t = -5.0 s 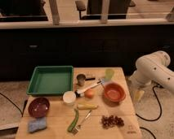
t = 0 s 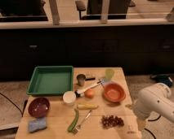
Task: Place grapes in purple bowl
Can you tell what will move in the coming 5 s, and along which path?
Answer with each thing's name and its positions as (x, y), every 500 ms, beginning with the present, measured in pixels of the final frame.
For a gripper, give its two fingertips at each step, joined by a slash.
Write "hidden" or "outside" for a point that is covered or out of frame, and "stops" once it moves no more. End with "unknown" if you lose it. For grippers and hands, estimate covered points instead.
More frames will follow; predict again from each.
robot's right gripper: (140, 131)/(127, 109) (138, 134)/(124, 113) (137, 136)/(123, 115) (135, 137)/(121, 117) outside/(120, 119) outside/(118, 120) outside/(117, 121) outside/(116, 121) outside/(115, 122) outside/(114, 122) outside/(113, 123)

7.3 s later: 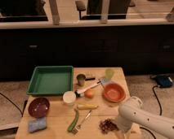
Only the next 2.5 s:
bunch of red grapes: (109, 126) (109, 126) (109, 127) (110, 128) (112, 127) (114, 126)
robot's right gripper: outside/(111, 124) outside/(111, 124) (119, 136)/(113, 128) (117, 133)/(116, 132) (117, 132)/(116, 131) (119, 127)/(118, 126)

